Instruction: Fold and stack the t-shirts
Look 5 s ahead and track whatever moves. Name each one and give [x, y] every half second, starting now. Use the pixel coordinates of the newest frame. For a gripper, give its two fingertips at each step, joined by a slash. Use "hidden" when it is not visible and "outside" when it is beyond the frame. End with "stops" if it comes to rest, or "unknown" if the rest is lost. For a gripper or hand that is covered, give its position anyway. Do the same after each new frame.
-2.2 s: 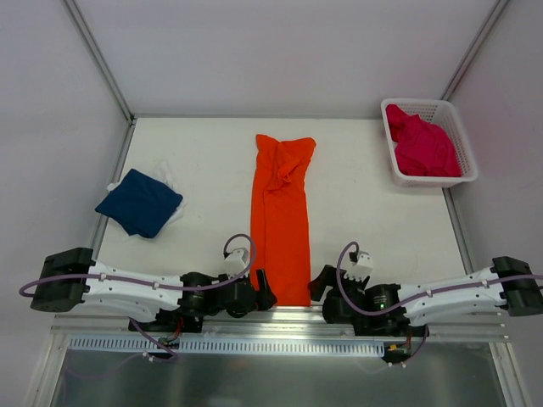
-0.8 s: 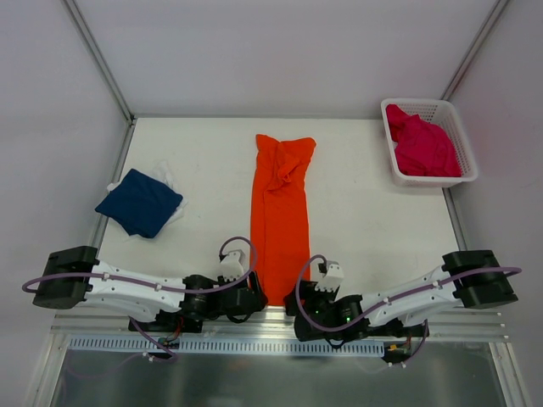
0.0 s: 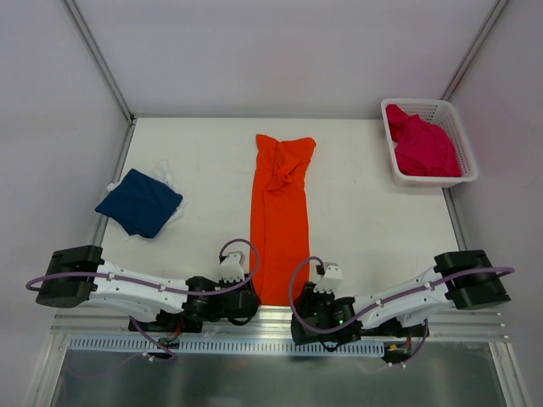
orange t-shirt: [282, 220] [282, 218] [282, 212] [282, 203] [282, 195] [281, 189] stops
robot's left gripper: [250, 299]/[258, 298] [251, 286]/[252, 286] [254, 274]/[255, 274] [257, 248]/[259, 248] [259, 219]/[260, 219] [259, 194]/[260, 194] [246, 187]/[270, 187] [256, 182]/[257, 182] [270, 195]/[271, 195] [278, 186]/[279, 186] [272, 183]/[273, 183]
robot's right gripper: [296, 301]/[304, 302] [302, 300]/[302, 300] [307, 281]/[307, 281] [308, 254]/[308, 254] [300, 217]/[300, 217] [297, 198]/[297, 198] [292, 190]/[315, 190] [309, 187]/[310, 187] [296, 198]/[296, 198] [290, 188]/[290, 188] [290, 186]/[290, 186]

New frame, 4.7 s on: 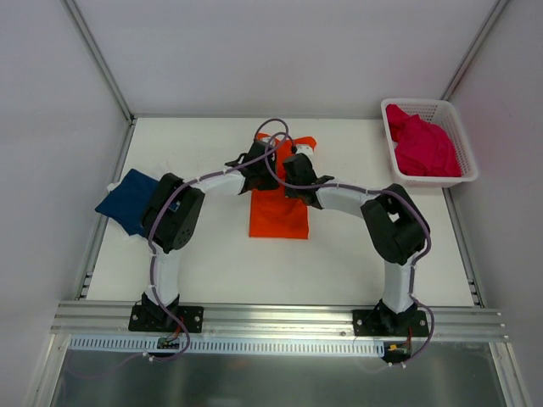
robot's left gripper: [276, 185]/[277, 185] [268, 178]/[268, 178] [261, 174]/[261, 174] [245, 208]/[272, 206] [241, 238]/[266, 234] [249, 232]/[272, 228] [252, 229]/[275, 224] [258, 228]/[272, 225] [258, 228]/[271, 225] [260, 227]/[273, 224] [263, 229]/[266, 228]
robot's right gripper: [290, 188]/[290, 188] [294, 184]/[294, 184] [304, 179]/[304, 179] [305, 188]/[328, 190] [307, 228]/[327, 233] [305, 231]/[324, 237] [297, 224]/[314, 230] [296, 225]/[314, 230] [297, 226]/[315, 232] [291, 221]/[309, 227] [296, 228]/[306, 230]

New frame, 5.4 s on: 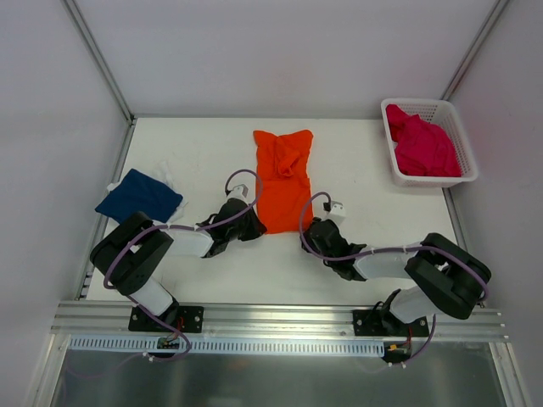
orange t-shirt: [283, 182] [283, 182] [283, 183] [283, 183] [283, 183] [283, 186] [284, 189] [284, 191] [283, 180] [285, 168] [284, 160]
robot's left gripper: [263, 229]/[265, 228] [263, 229]/[264, 229] [262, 229]/[264, 229] [262, 229]/[264, 229] [262, 230]/[264, 229] [261, 231]/[263, 231] [258, 249]/[260, 249] [262, 226]/[264, 226] [256, 184]/[258, 184] [262, 156]/[264, 155] [255, 139]/[262, 137]
robot's right gripper: [301, 235]/[304, 236] [297, 234]/[314, 238] [296, 227]/[313, 232] [298, 226]/[315, 230] [304, 224]/[311, 226] [307, 229]/[307, 229] [310, 247]/[310, 247] [312, 226]/[313, 226] [306, 178]/[307, 179] [309, 148]/[310, 148] [301, 133]/[304, 134]

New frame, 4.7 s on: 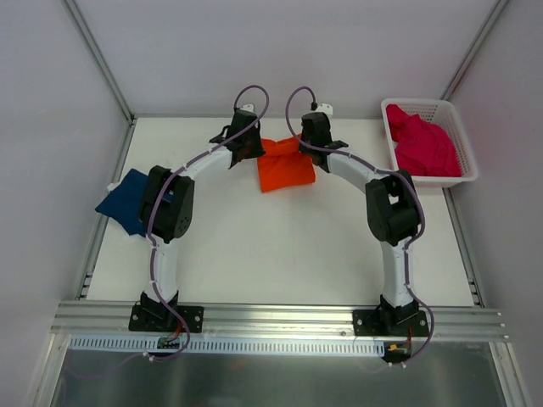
orange t-shirt: [285, 164] [283, 158] [282, 153] [282, 153] [284, 162] [286, 192] [286, 210] stops
robot's left gripper: [260, 151]/[261, 151] [244, 132]/[269, 127] [257, 134]/[258, 134] [278, 146]/[278, 146] [275, 173]/[276, 173] [282, 207]/[282, 207] [266, 210]/[284, 210] [238, 191]/[266, 187] [247, 198]/[272, 194] [262, 194]/[268, 193] [265, 194]/[266, 194]
robot's right gripper: [306, 143]/[306, 143] [294, 120]/[316, 124] [310, 126]/[311, 126] [297, 135]/[297, 135] [291, 171]/[291, 171] [300, 204]/[300, 204] [295, 204]/[307, 203] [300, 183]/[316, 182] [303, 191]/[318, 191] [305, 197]/[312, 197] [310, 199]/[310, 199]

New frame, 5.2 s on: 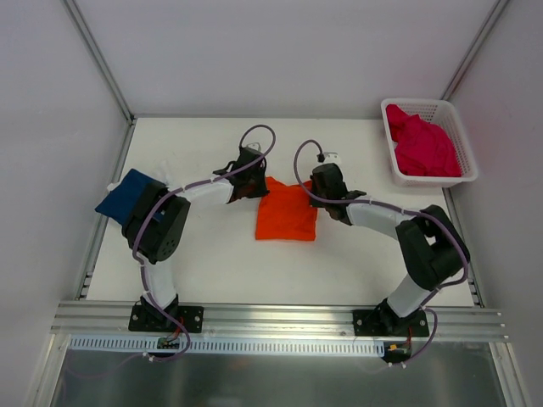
orange t-shirt: [287, 210] [290, 204] [289, 203] [290, 202] [291, 202] [293, 201] [293, 201] [292, 200] [295, 195] [298, 191] [302, 189]
robot's left gripper: [265, 191]/[266, 191] [269, 179]/[270, 179] [270, 177]/[271, 177] [270, 177]/[271, 177] [269, 177]/[270, 177] [270, 179]/[271, 179] [269, 179]/[270, 179] [270, 177]/[271, 177] [277, 165]/[278, 164] [290, 161]/[291, 161] [299, 155]/[300, 155]
robot's right gripper: [313, 195]/[313, 195] [318, 188]/[318, 188] [318, 189]/[318, 189] [320, 186]/[324, 186] [320, 193]/[328, 192] [313, 184]/[327, 184] [309, 181]/[321, 182] [317, 183]/[317, 183] [324, 173]/[324, 173] [331, 179]/[331, 179] [338, 179]/[338, 179]

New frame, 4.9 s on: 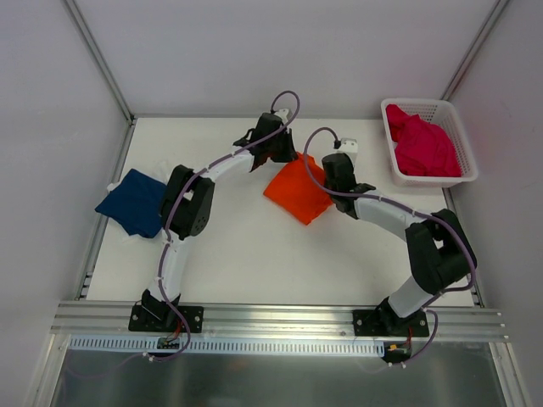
orange t-shirt: [300, 189] [307, 188] [315, 189] [317, 190] [317, 190] [314, 192] [303, 199] [294, 207] [290, 211] stops
robot's left gripper: [296, 156]/[296, 156] [308, 158]/[308, 158] [316, 156]/[316, 156] [299, 162]/[319, 164] [279, 171]/[302, 174] [279, 180]/[294, 181] [275, 209]/[290, 210] [282, 230]/[298, 231] [266, 228]/[283, 229] [247, 234]/[274, 233] [253, 224]/[277, 220]
robot's right gripper: [335, 178]/[335, 178] [341, 185]/[341, 185] [342, 189]/[342, 189] [330, 189]/[356, 193] [304, 205]/[329, 209] [306, 216]/[322, 218] [310, 217]/[332, 220] [322, 214]/[347, 217] [317, 195]/[340, 199] [312, 191]/[331, 196] [306, 187]/[322, 192]

